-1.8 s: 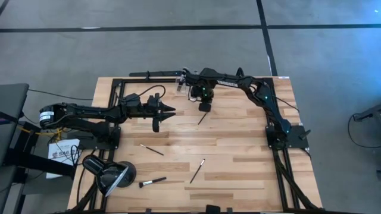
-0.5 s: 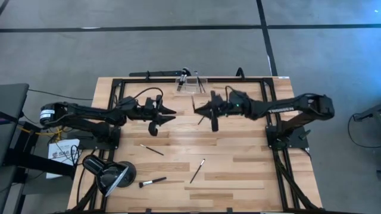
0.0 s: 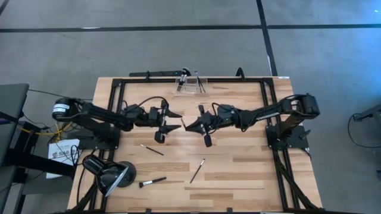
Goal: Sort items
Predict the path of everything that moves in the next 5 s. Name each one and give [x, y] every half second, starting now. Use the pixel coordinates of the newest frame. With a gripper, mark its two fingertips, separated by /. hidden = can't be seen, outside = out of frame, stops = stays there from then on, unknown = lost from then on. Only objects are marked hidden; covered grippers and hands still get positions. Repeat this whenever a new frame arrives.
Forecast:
robot's right gripper: [186, 129]/[186, 129] [185, 130]/[185, 129] [185, 130]/[185, 129] [185, 130]/[185, 129] [186, 131]/[185, 127] [186, 127]/[186, 119] [186, 127]/[185, 119] [185, 125]/[185, 119] [181, 127]/[181, 121] stops

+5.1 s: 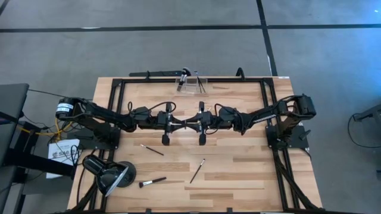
thin brown-tipped makeup brush: [184, 124] [190, 117] [194, 95] [199, 81] stops
robot's left gripper: [187, 123]/[187, 125] [184, 115]/[184, 121] [176, 110]/[177, 116] [176, 110]/[177, 116] [176, 110]/[177, 116] [176, 110]/[177, 116] [176, 110]/[177, 116] [176, 110]/[177, 116] [176, 111]/[177, 116] [177, 119]/[177, 125] [177, 126]/[177, 130]
robot's right gripper: [182, 124]/[182, 123] [182, 122]/[182, 121] [192, 87]/[192, 87] [195, 76]/[196, 75] [196, 77]/[196, 76] [197, 81]/[199, 80] [198, 78]/[199, 76] [198, 80]/[199, 79] [200, 102]/[201, 100] [200, 126]/[202, 124] [203, 130]/[204, 127]

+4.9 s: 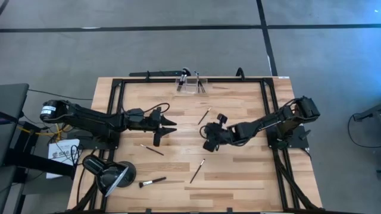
thin black makeup brush: [152, 150] [152, 150] [152, 150] [152, 150] [152, 150] [148, 149] [155, 149] [167, 140] [172, 138] stops
robot's left gripper: [177, 125]/[177, 129] [170, 141]/[170, 145] [159, 159]/[159, 164] [147, 158]/[146, 164] [148, 146]/[147, 153] [145, 148]/[145, 150] [149, 147]/[149, 147] [162, 141]/[162, 141] [168, 141]/[168, 141] stops
robot's right gripper: [204, 130]/[205, 128] [197, 133]/[198, 130] [193, 142]/[193, 140] [196, 153]/[196, 150] [195, 151]/[195, 148] [194, 150]/[194, 147] [191, 146]/[191, 144] [187, 142]/[187, 139] [182, 143]/[181, 138] [175, 140]/[173, 136] [173, 138]/[173, 137]

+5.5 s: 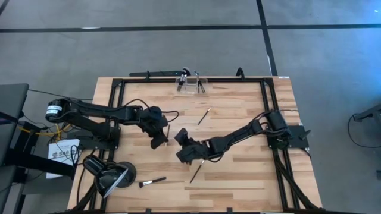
thin black makeup brush: [168, 136] [166, 136] hidden hidden [167, 143] [173, 138] [174, 139] stops
robot's left gripper: [168, 141]/[168, 141] [165, 134]/[166, 136] [162, 135]/[166, 140] [162, 136]/[163, 138] [165, 144]/[165, 144] [170, 140]/[170, 140] [171, 141]/[171, 141] stops
robot's right gripper: [176, 139]/[175, 137] [189, 141]/[188, 139] [186, 140]/[186, 138] [187, 141]/[186, 139] [183, 148]/[183, 146] [182, 143]/[182, 142] [180, 143]/[177, 138] [180, 142]/[177, 137] [180, 140]/[178, 137] stops

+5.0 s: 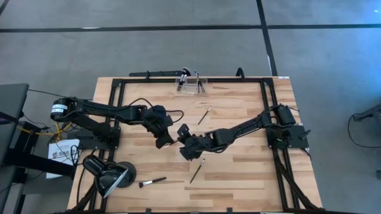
thin black makeup brush: [176, 141] [180, 141] [183, 139] [182, 133] [182, 127] [182, 128] [182, 127] [183, 127] [185, 127] stops
robot's left gripper: [173, 143]/[173, 143] [175, 134]/[174, 136] [177, 124]/[176, 128] [174, 116]/[173, 120] [183, 116]/[182, 124] [182, 121]/[180, 131] [182, 122]/[181, 128] [184, 122]/[183, 123] [190, 125]/[190, 126] [189, 130]/[189, 130] [189, 129]/[189, 131]
robot's right gripper: [178, 139]/[178, 139] [182, 140]/[182, 140] [190, 137]/[190, 137] [198, 122]/[198, 122] [184, 130]/[184, 129] [184, 130]/[184, 130] [183, 130]/[183, 130] [183, 130]/[183, 128] [183, 130]/[183, 125] [183, 132]/[183, 128] [183, 131]/[183, 131]

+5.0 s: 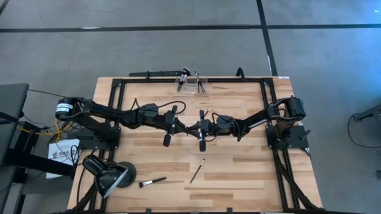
thin black makeup brush: [187, 128] [187, 123] [194, 94] [201, 80] [204, 75] [202, 77] [197, 81] stops
robot's left gripper: [189, 129]/[189, 131] [187, 115]/[187, 121] [178, 107]/[179, 117] stops
robot's right gripper: [183, 131]/[183, 131] [183, 123]/[183, 123] [191, 91]/[191, 91] [200, 74]/[201, 73] [203, 71]/[203, 71] [200, 75]/[200, 75] [194, 80]/[194, 80] [196, 80]/[198, 78] [193, 99]/[194, 96] [196, 89]/[197, 88] [194, 98]/[195, 97]

